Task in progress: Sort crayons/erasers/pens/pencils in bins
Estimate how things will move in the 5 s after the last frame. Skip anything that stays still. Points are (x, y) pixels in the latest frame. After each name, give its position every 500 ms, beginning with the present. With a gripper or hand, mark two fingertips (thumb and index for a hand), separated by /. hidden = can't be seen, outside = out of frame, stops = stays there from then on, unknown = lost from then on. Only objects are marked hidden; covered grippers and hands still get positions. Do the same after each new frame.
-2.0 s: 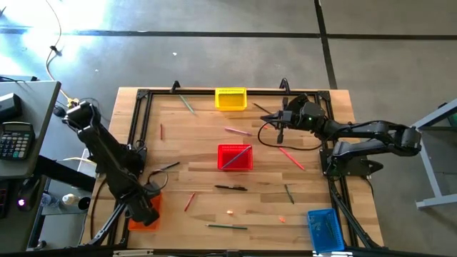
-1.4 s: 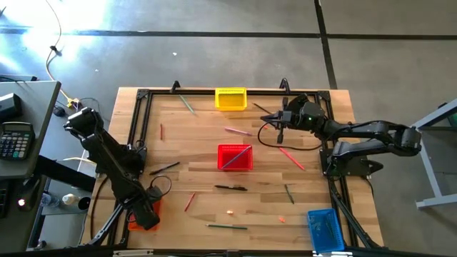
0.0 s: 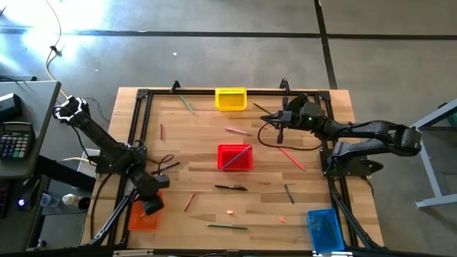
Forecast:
robot's left gripper: (159, 209)/(159, 209) (184, 181)/(184, 181) (207, 152)/(207, 152) (205, 133)/(205, 133) (203, 126)/(203, 126) (201, 120)/(201, 120) stops
robot's right gripper: (260, 118)/(260, 118) (260, 118)/(260, 118) (260, 118)/(260, 118) (261, 111)/(261, 111) (259, 113)/(259, 113) (261, 109)/(261, 109) (261, 115)/(261, 115) (270, 129)/(270, 129) (284, 140)/(288, 135) (281, 160)/(286, 155) (270, 151)/(274, 145)

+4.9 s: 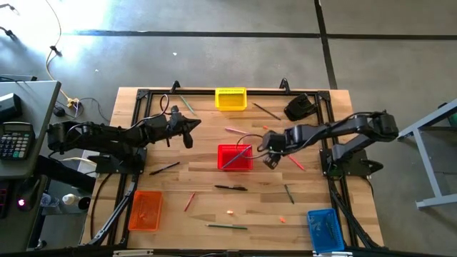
light pink pen: (238, 131) (238, 131) (238, 131) (238, 130) (240, 124) (238, 106) (231, 100) stops
robot's right gripper: (270, 155)/(274, 149) (256, 131)/(258, 126) (248, 137)/(250, 130) (249, 135)/(249, 132) (254, 130)/(254, 130) (248, 106)/(249, 105) (243, 101)/(243, 101) (242, 102)/(243, 101) (245, 102)/(246, 99) (231, 93)/(231, 93) (234, 95)/(234, 95)

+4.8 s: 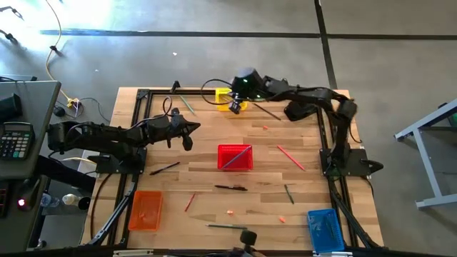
robot's left gripper: (201, 125)/(201, 125) (201, 133)/(201, 133) (197, 146)/(197, 146) (191, 147)/(191, 147) (186, 153)/(186, 153) (181, 158)/(181, 159) (179, 161)/(180, 164) (176, 161)/(178, 165) (175, 159)/(178, 164) (175, 162)/(176, 165) (181, 156)/(181, 157)
robot's right gripper: (228, 95)/(228, 95) (246, 98)/(246, 98) (251, 101)/(251, 101) (252, 103)/(252, 103) (255, 106)/(255, 106) (256, 109)/(256, 109) (260, 120)/(260, 120) (261, 116)/(261, 116) stops

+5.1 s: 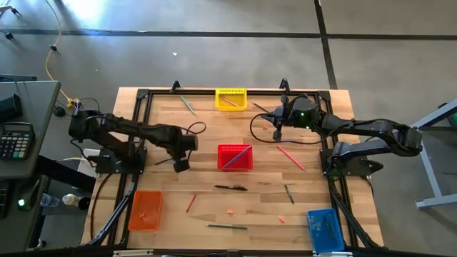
black pen: (169, 159) hidden hidden hidden hidden hidden (229, 101) stops
hand on the left: outside outside outside (211, 237)/(210, 229) (210, 236)/(208, 229) (207, 240)/(206, 232) (205, 243)/(203, 236) (198, 251)/(197, 246) outside outside outside
robot's left gripper: (182, 153)/(183, 154) (214, 118)/(214, 118) (240, 100)/(240, 100) (244, 97)/(244, 98) (242, 97)/(242, 99) (241, 92)/(241, 96) (241, 93)/(241, 94) (235, 100)/(235, 100) (220, 107)/(220, 107) (208, 117)/(208, 117) (207, 119)/(207, 119)
robot's right gripper: (261, 116)/(261, 116) (261, 116)/(261, 116) (261, 116)/(261, 116) (261, 116)/(261, 116) (261, 116)/(261, 116) (261, 116)/(261, 116) (261, 117)/(261, 117) (262, 118)/(262, 118) (261, 120)/(261, 120) (263, 122)/(264, 120) (265, 131)/(268, 125)

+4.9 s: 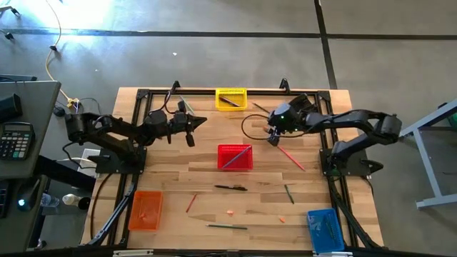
dark pencil: (267, 111) (267, 111) (267, 111) (267, 111) (268, 111) (269, 111) (267, 112) (261, 113) (255, 114) (248, 117) (241, 122)
robot's left gripper: (207, 119)/(207, 119) (207, 119)/(207, 119) (207, 119)/(207, 119) (207, 119)/(207, 119) (207, 119)/(207, 119) (208, 120)/(208, 121) (208, 121)/(208, 121) (207, 120)/(207, 120) (209, 120)/(209, 120) (220, 122)/(220, 124) (234, 116)/(233, 123)
robot's right gripper: (265, 131)/(267, 125) (270, 119)/(275, 114) (274, 119)/(279, 114) (275, 117)/(278, 114) (268, 114)/(271, 109) (264, 114)/(267, 108) (265, 115)/(266, 113) (265, 113)/(266, 113) (258, 112)/(259, 112) (241, 116)/(241, 115) (238, 122)/(238, 121)

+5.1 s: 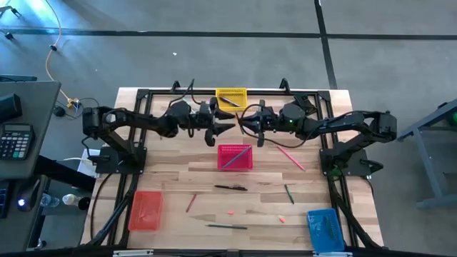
dark pencil: (239, 124) (239, 124) (239, 124) (236, 130) (235, 152) (236, 157) stops
robot's left gripper: (236, 117)/(235, 125) (240, 118)/(239, 124) (242, 119)/(242, 125) (242, 122)/(242, 124) (242, 122)/(242, 123) (236, 126)/(236, 126) (226, 127)/(226, 127) (217, 125)/(217, 125) stops
robot's right gripper: (238, 122)/(238, 121) (238, 123)/(238, 122) (238, 124)/(238, 123) (238, 125)/(238, 124) (238, 126)/(238, 125) (243, 126)/(243, 126) (249, 126)/(249, 126) (259, 135)/(259, 135) (264, 138)/(267, 134) (264, 131)/(267, 125) (264, 130)/(266, 126)

